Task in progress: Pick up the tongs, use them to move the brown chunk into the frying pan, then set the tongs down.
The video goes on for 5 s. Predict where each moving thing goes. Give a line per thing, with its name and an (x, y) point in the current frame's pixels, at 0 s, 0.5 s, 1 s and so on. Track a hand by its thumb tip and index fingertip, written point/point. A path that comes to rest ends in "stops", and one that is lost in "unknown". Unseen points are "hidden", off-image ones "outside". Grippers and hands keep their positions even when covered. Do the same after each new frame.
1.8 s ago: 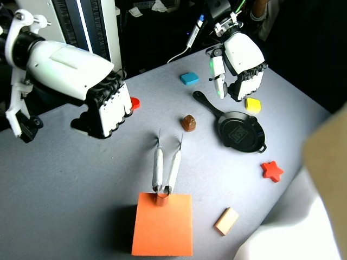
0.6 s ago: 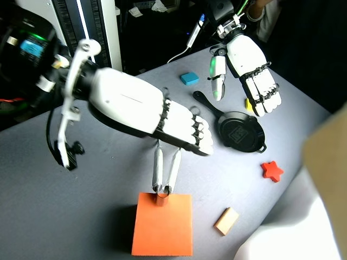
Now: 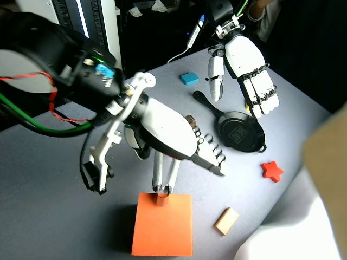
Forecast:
metal tongs: (167, 168) (167, 168) (167, 168) (167, 168) (167, 168) (169, 168) (170, 168) (171, 165) (178, 148) (171, 136) (165, 122)
left robot hand: (144, 156)/(211, 147) (144, 157)/(203, 158) (145, 161)/(203, 161) (146, 166)/(202, 164) (148, 170)/(200, 167) (150, 172)/(194, 170) (152, 175)/(188, 172) (154, 175)/(183, 169) (162, 164)/(189, 157) (161, 142)/(184, 142) (159, 121)/(178, 132)
right robot hand: (215, 101)/(257, 118) (219, 101)/(260, 118) (219, 102)/(260, 118) (220, 102)/(260, 119) (222, 103)/(261, 119) (226, 103)/(264, 118) stops

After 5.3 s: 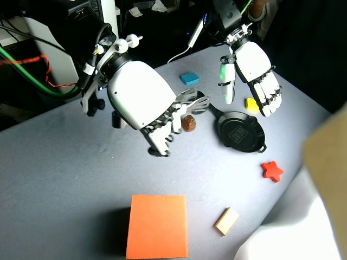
metal tongs: (162, 112) (165, 112) (166, 115) (164, 117) (163, 120) (163, 122) (164, 124) (166, 124) (164, 126) (165, 126) (165, 129)
left robot hand: (158, 109)/(175, 131) (161, 109)/(175, 132) (163, 111)/(175, 133) (161, 113)/(172, 133) (160, 115)/(170, 135) (159, 117)/(169, 137) (160, 118)/(170, 138) (163, 118)/(174, 140) (160, 120)/(171, 141) (161, 120)/(173, 140) (161, 123)/(172, 143)

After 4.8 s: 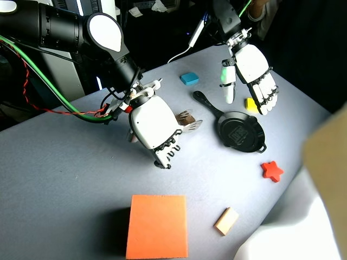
metal tongs: (165, 129) (164, 129) (164, 129) (163, 130) (162, 131) (164, 131) (165, 130) (166, 130) (184, 130) (213, 132) (221, 137)
brown chunk: (189, 123) (189, 122) (189, 122) (188, 123) (187, 125) (189, 125) (191, 126) (192, 126) (211, 125) (235, 125) (239, 138)
left robot hand: (162, 123)/(173, 144) (161, 123)/(171, 142) (161, 123)/(170, 141) (160, 124)/(168, 140) (159, 125)/(166, 140) (161, 125)/(168, 139) (162, 124)/(169, 139) (164, 123)/(171, 138) (182, 123)/(190, 138) (211, 126)/(220, 140) (218, 131)/(227, 146)
right robot hand: (229, 103)/(264, 114) (229, 103)/(263, 114) (229, 103)/(263, 114) (229, 103)/(263, 114) (229, 103)/(264, 114) (229, 103)/(263, 114) (230, 103)/(264, 114) (232, 103)/(266, 114) (238, 104)/(272, 113) (248, 104)/(282, 111) (253, 103)/(287, 109)

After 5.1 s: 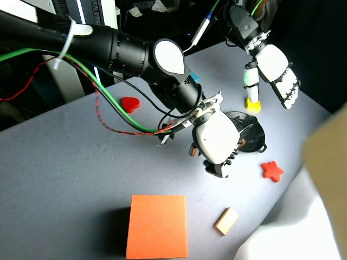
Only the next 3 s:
metal tongs: (221, 138) (220, 136) (189, 135) (175, 136) (175, 139) (175, 144) (175, 147)
left robot hand: (218, 132)/(227, 147) (216, 131)/(227, 149) (184, 130)/(198, 147) (169, 131)/(186, 147) (152, 130)/(171, 144) (125, 125)/(147, 139) (103, 122)/(127, 135)
right robot hand: (254, 102)/(288, 108) (254, 102)/(288, 108) (242, 105)/(277, 114) (224, 106)/(260, 119) (211, 105)/(244, 118) (203, 104)/(230, 114) (197, 103)/(219, 111)

